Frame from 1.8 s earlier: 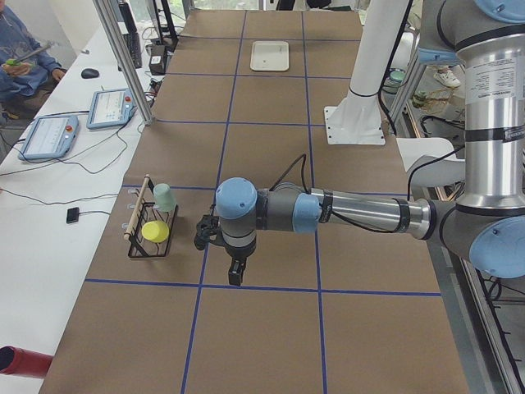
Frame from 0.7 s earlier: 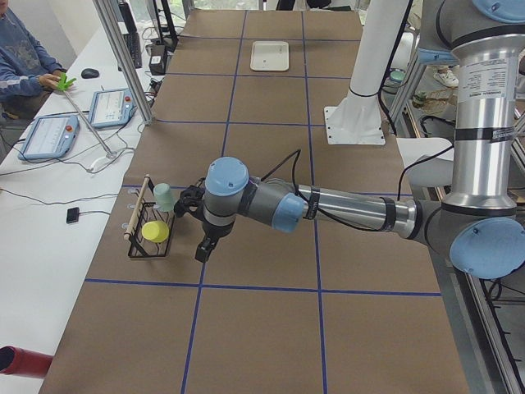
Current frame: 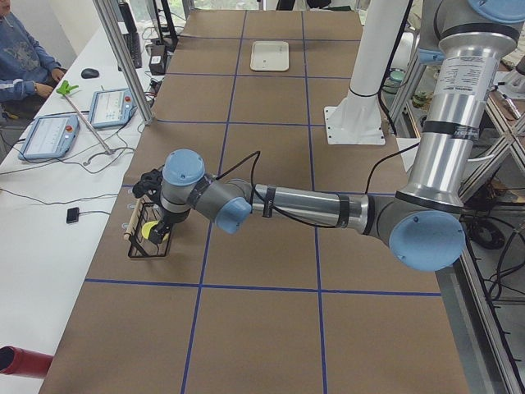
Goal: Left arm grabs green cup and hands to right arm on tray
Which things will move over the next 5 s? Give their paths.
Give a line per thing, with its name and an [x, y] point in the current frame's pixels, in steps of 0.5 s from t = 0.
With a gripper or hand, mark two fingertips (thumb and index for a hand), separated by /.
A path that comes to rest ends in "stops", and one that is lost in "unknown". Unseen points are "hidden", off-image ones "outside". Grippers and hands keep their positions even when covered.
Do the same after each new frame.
pale green cup: hidden hidden [164, 198] [166, 200] [166, 200] [166, 201] [166, 201] [165, 193] [164, 183] [168, 168] [177, 151]
left gripper: [153, 243]/[158, 238] [147, 214]/[153, 209] [146, 195]/[153, 190] [153, 200]/[162, 193] [154, 201]/[162, 193] [154, 201]/[162, 193] [154, 201]/[162, 193] [152, 194]/[160, 186] [151, 184]/[160, 177] [152, 169]/[161, 162] [160, 153]/[170, 146]
hand on the right: [56, 79]/[62, 78] outside outside outside outside outside [23, 6]/[19, 3] [36, 27]/[39, 26] [47, 46]/[54, 46] [52, 60]/[59, 62] [56, 70]/[62, 73]

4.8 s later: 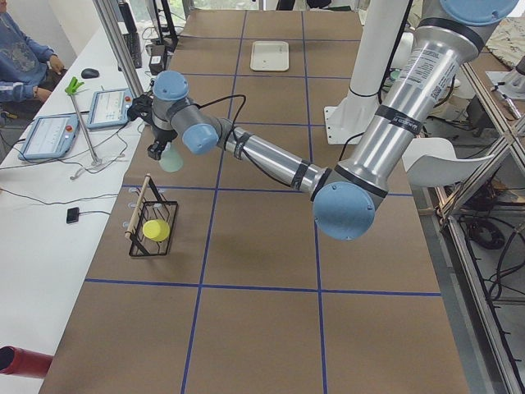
pale green cup: [170, 158] [189, 139] [208, 119] hidden hidden hidden hidden hidden hidden hidden hidden
left gripper: [153, 159]/[162, 153] [174, 141]/[183, 135] [194, 122]/[204, 117] [210, 106]/[219, 101] [224, 91]/[232, 87] [232, 78]/[240, 74] [239, 66]/[247, 63] [243, 61]/[251, 59] [247, 57]/[255, 55] [251, 52]/[259, 50] [252, 51]/[260, 50]
right gripper: outside outside outside outside [234, 15]/[237, 16] [236, 21]/[240, 23] [239, 30]/[244, 31] [243, 34]/[248, 36] [246, 39]/[252, 40] [250, 43]/[256, 44] [251, 44]/[257, 45]
hand on the left: [51, 92]/[48, 98] [51, 92]/[48, 98] [52, 92]/[48, 98] [52, 93]/[49, 99] [52, 93]/[49, 99] [41, 92]/[40, 98] [27, 90]/[29, 96] [26, 90]/[27, 96] [25, 90]/[25, 96] [24, 89]/[24, 95] [34, 92]/[36, 97]
hand on the right: [56, 70]/[62, 72] [56, 70]/[62, 73] [57, 71]/[63, 74] [58, 71]/[63, 75] [59, 71]/[64, 75] [48, 71]/[54, 74] [34, 71]/[41, 71] [31, 70]/[37, 71] [28, 69]/[34, 71] [25, 68]/[31, 71] [43, 72]/[49, 75]

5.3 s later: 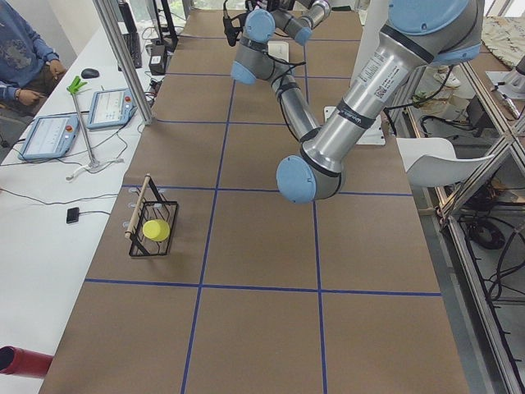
pale green cup: hidden hidden hidden hidden hidden hidden hidden hidden [230, 25] [238, 31] [249, 38]
left gripper: [253, 51]/[261, 49] [254, 49]/[263, 48] [254, 48]/[264, 46] [254, 46]/[264, 44] [252, 46]/[262, 44] [249, 52]/[259, 50] [245, 58]/[254, 57] [231, 82]/[239, 78] [216, 105]/[223, 100] [214, 151]/[219, 147] [214, 204]/[220, 200]
right gripper: [252, 44]/[258, 45] [253, 44]/[258, 45] [253, 43]/[258, 44] [253, 43]/[258, 43] [252, 41]/[257, 42] [249, 39]/[254, 40] [245, 37]/[250, 37] [237, 31]/[241, 30] [230, 26]/[233, 23] [237, 31]/[239, 27] [248, 39]/[250, 35]

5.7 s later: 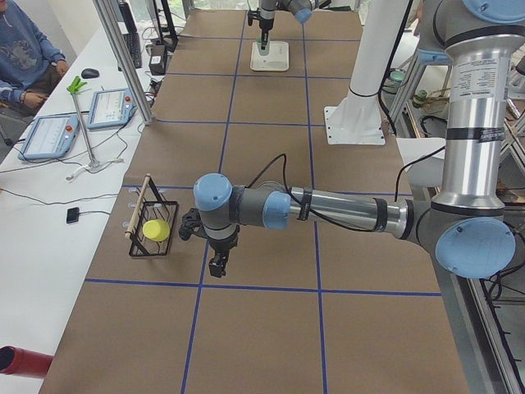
left gripper: [215, 277]/[221, 273] [217, 277]/[222, 273] [218, 277]/[224, 273] [219, 279]/[225, 276] [219, 281]/[225, 278] [220, 284]/[226, 281] [224, 288]/[229, 284] [227, 292]/[232, 288] stops
hand on the left: [43, 94]/[47, 98] [43, 94]/[47, 98] [43, 94]/[47, 98] [44, 94]/[47, 98] [45, 94]/[48, 98] [44, 95]/[47, 99] [39, 101]/[42, 106] [34, 108]/[36, 113] [44, 97]/[47, 103] [64, 76]/[70, 84] [67, 76]/[69, 83]
hand on the right: [58, 71]/[63, 76] [58, 71]/[63, 76] [58, 70]/[63, 75] [47, 56]/[48, 57] [36, 42]/[33, 39] [27, 30]/[22, 24] [30, 25]/[26, 19] [34, 21]/[30, 15] [42, 36]/[41, 34] [53, 63]/[57, 68] [59, 71]/[63, 76]

